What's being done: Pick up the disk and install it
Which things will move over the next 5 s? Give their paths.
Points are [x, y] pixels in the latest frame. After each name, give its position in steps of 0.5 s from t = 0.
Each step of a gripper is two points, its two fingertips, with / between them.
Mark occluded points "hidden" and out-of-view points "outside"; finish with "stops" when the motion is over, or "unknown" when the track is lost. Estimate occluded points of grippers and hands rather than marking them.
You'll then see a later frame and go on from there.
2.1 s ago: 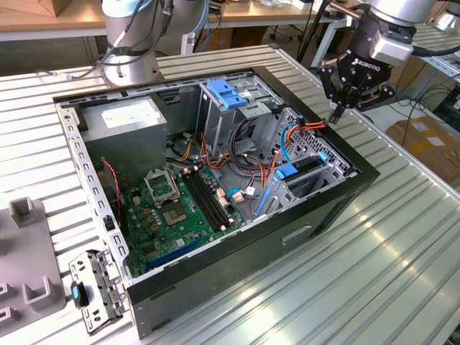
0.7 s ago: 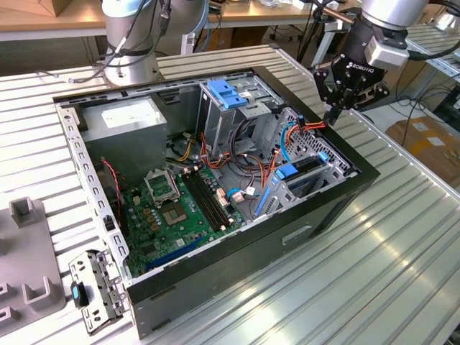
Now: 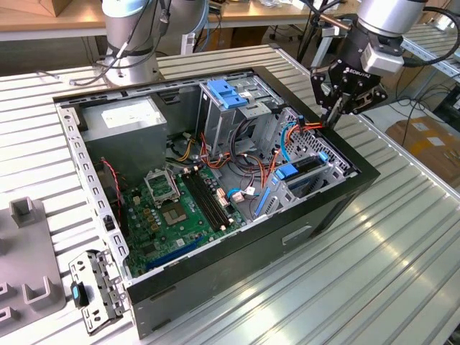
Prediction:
black SATA power connector: [326, 126] [325, 125] [325, 125] [325, 124] [323, 125] [318, 127] stops
gripper: [323, 121]/[331, 124] [323, 123]/[330, 125] [325, 122]/[329, 123] [326, 121]/[330, 122] [324, 121]/[328, 122] [318, 124]/[322, 125] stops

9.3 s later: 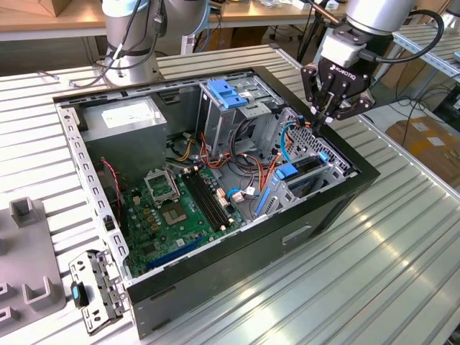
black SATA power connector: [314, 129] [313, 129] [312, 129] [311, 129] [311, 129] [309, 129] [308, 131] [308, 134] [308, 137] [308, 141] [307, 144]
gripper: [315, 125]/[319, 127] [315, 125]/[318, 128] [315, 126]/[318, 128] [313, 126]/[316, 128] [313, 126]/[316, 129] [312, 127]/[314, 129] [310, 128]/[312, 130] [311, 131]/[313, 134] [310, 134]/[312, 137] [310, 138]/[313, 141] [312, 144]/[315, 147]

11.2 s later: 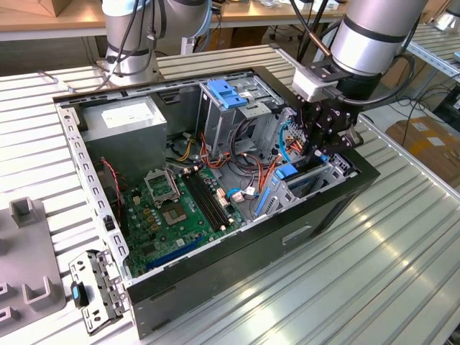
gripper: [307, 153]/[312, 159] [309, 150]/[314, 156] [311, 152]/[311, 153] [311, 152]/[311, 153] [311, 152]/[311, 153] [311, 153]/[311, 153] [309, 153]/[309, 154] [311, 148]/[311, 148] [316, 131]/[317, 131] [314, 125]/[314, 126] [311, 121]/[311, 121]

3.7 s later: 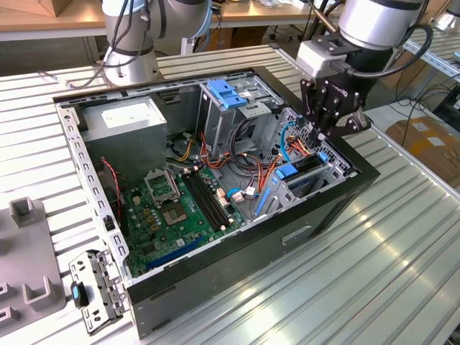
gripper: [314, 142]/[314, 143] [316, 127]/[316, 128] [312, 123]/[313, 124] [309, 119]/[310, 119] [302, 114]/[302, 114] [297, 111]/[302, 114] [296, 114]/[305, 119] [297, 118]/[306, 122] [300, 122]/[306, 125] [302, 125]/[308, 127] [303, 125]/[305, 127]

